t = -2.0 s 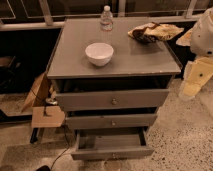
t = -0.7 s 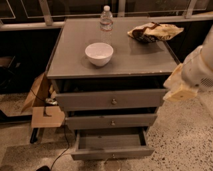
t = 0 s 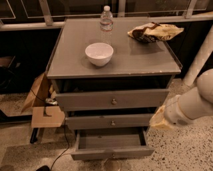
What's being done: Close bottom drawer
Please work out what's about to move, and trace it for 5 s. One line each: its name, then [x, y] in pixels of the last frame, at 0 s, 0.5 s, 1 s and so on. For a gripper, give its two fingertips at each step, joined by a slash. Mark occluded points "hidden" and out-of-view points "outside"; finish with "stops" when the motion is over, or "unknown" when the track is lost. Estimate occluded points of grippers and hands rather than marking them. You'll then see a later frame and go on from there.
robot gripper: [150, 122]/[150, 125] [148, 131]/[148, 134] [149, 137]/[149, 140] [148, 144]/[149, 146] [147, 151]/[147, 154] [144, 154]/[145, 157] [144, 154]/[145, 157] [143, 154]/[144, 157] [141, 155]/[141, 158] [140, 155]/[140, 158] [139, 156]/[139, 158]

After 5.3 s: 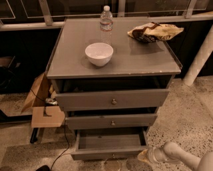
gray wooden drawer: [112, 145] [112, 144] [112, 144] [112, 142] [112, 141] [112, 141] [112, 141] [112, 139] [111, 137] [111, 135] [111, 133]
robot gripper: [138, 156]/[138, 159] [135, 154]/[135, 156] [134, 153]/[134, 155] [133, 150]/[133, 153] [131, 150]/[132, 152] [131, 149]/[131, 151] [131, 148]/[130, 150] [131, 145]/[130, 147] [130, 143]/[130, 145] [130, 140]/[129, 142] [130, 137]/[129, 139]

